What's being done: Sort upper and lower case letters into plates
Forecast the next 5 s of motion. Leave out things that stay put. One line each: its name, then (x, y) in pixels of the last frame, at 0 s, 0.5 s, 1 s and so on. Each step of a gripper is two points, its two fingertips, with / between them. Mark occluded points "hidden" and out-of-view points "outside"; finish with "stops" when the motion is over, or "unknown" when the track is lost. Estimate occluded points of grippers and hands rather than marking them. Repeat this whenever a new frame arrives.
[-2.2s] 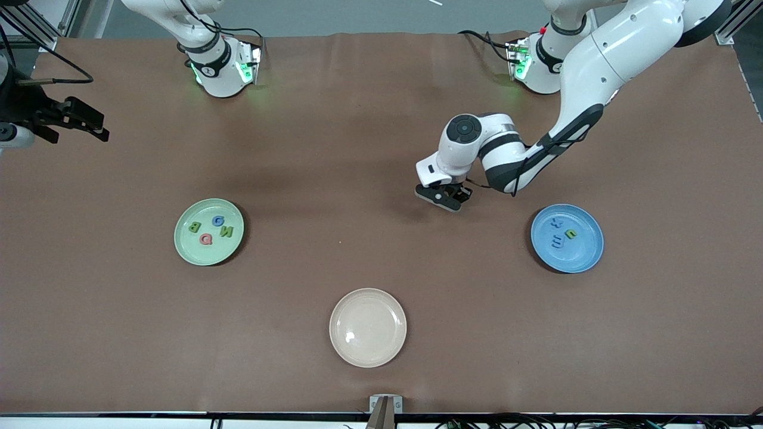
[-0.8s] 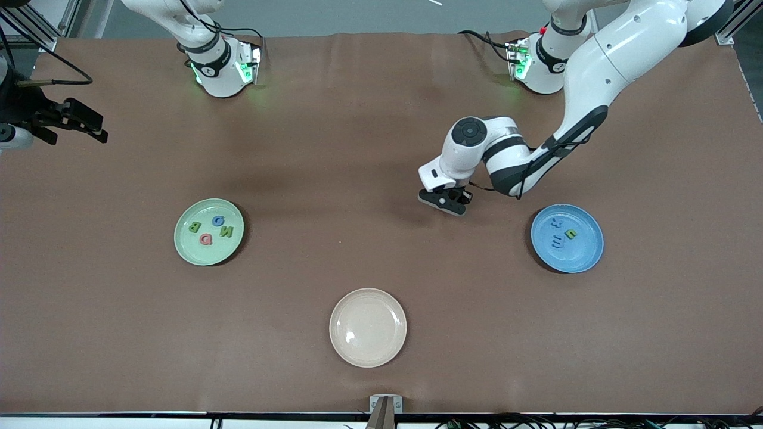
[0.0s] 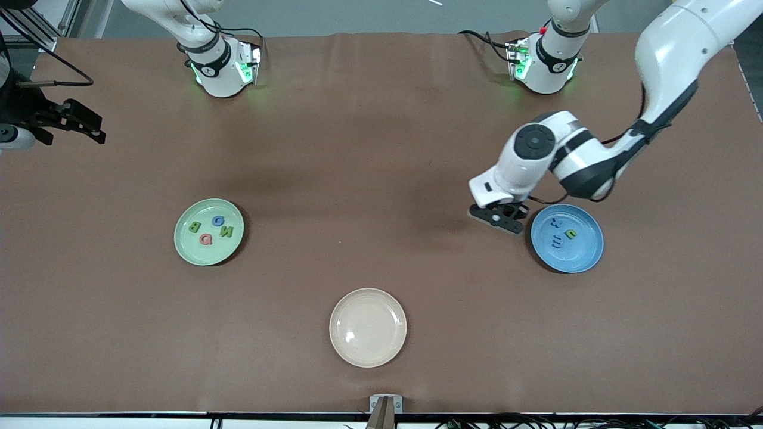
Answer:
robot's left gripper: (490, 215)/(499, 219) (556, 229)/(566, 233) (579, 244)/(588, 248) (577, 249)/(586, 253) (576, 250)/(585, 254) (570, 249)/(591, 258) (574, 243)/(609, 256) (591, 232)/(630, 243) (624, 218)/(665, 226) (669, 190)/(717, 193) (667, 174)/(716, 176)

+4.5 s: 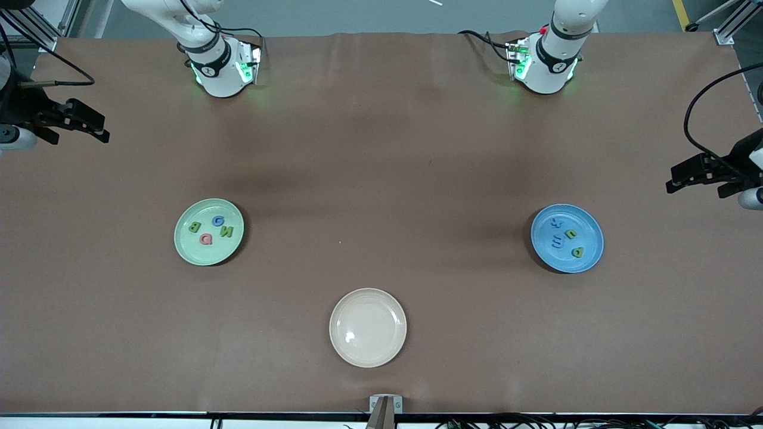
robot's left gripper: (668, 190)/(715, 194) (668, 175)/(716, 176) (666, 171)/(715, 173) (670, 171)/(720, 173) (674, 171)/(723, 172) (669, 175)/(718, 176) (662, 175)/(712, 176) (663, 175)/(714, 175) (666, 175)/(717, 175) (668, 173)/(719, 173) (673, 167)/(724, 166)

